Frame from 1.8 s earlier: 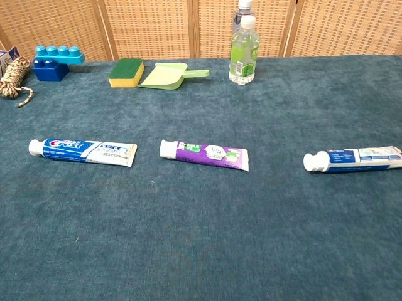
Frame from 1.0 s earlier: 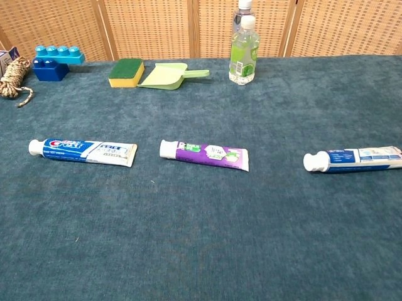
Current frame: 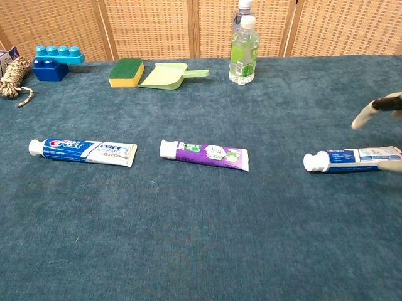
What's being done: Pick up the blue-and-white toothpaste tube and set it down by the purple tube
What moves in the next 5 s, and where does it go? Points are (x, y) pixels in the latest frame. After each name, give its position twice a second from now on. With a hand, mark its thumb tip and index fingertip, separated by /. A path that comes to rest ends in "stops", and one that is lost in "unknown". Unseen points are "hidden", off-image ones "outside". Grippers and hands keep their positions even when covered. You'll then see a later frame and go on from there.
blue-and-white toothpaste tube: (356, 159) (356, 159) (356, 159) (356, 159) (347, 158) (342, 155) (341, 147) (337, 138) (322, 137) (296, 139) (272, 134)
left robot hand: outside outside outside outside outside outside outside outside (46, 93)/(86, 48) (122, 104)/(154, 72) (152, 112)/(178, 87)
right robot hand: (378, 165)/(354, 127) (364, 167)/(343, 139) (376, 164)/(357, 140) (379, 166)/(362, 146) (368, 165)/(356, 147) (358, 160)/(353, 143) (357, 153)/(355, 136) (356, 147)/(354, 127) (343, 148)/(339, 124) (318, 150)/(315, 124) (294, 145)/(294, 121)

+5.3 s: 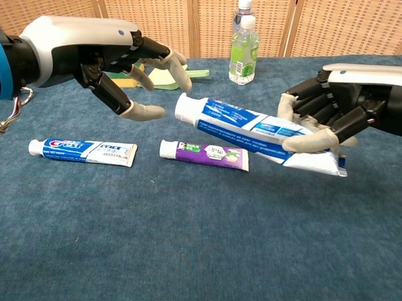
blue-and-white toothpaste tube: (261, 134) (249, 129) (247, 127) (251, 125) (251, 127) (253, 125) (254, 122) (257, 116) (260, 105) (284, 95) (296, 97)
left robot hand: (164, 113)/(188, 90) (168, 118)/(192, 94) (173, 114)/(191, 93) (172, 114)/(190, 93) (175, 113)/(190, 95) (175, 112)/(190, 94) (172, 111)/(182, 96) (167, 110)/(166, 99) (160, 102)/(164, 91) (146, 91)/(153, 80) (96, 66)/(108, 52)
right robot hand: (283, 145)/(283, 120) (272, 140)/(273, 117) (269, 138)/(271, 115) (273, 136)/(275, 114) (274, 137)/(275, 115) (275, 135)/(277, 114) (277, 130)/(281, 112) (278, 123)/(286, 105) (281, 107)/(294, 85) (293, 90)/(308, 77) (306, 93)/(320, 81)

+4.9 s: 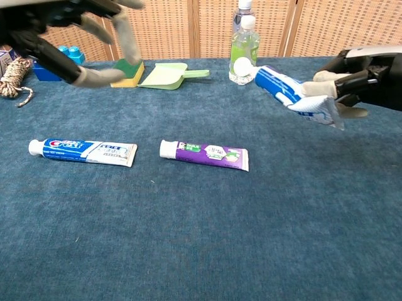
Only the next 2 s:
blue-and-white toothpaste tube: (291, 94) (302, 126) (298, 173) (296, 175) (295, 176)
left robot hand: (124, 75)/(134, 62) (54, 52)/(68, 38) outside outside outside
right robot hand: (299, 90)/(315, 77) (319, 115)/(326, 103) (332, 138)/(329, 127) (359, 114)/(351, 98) outside

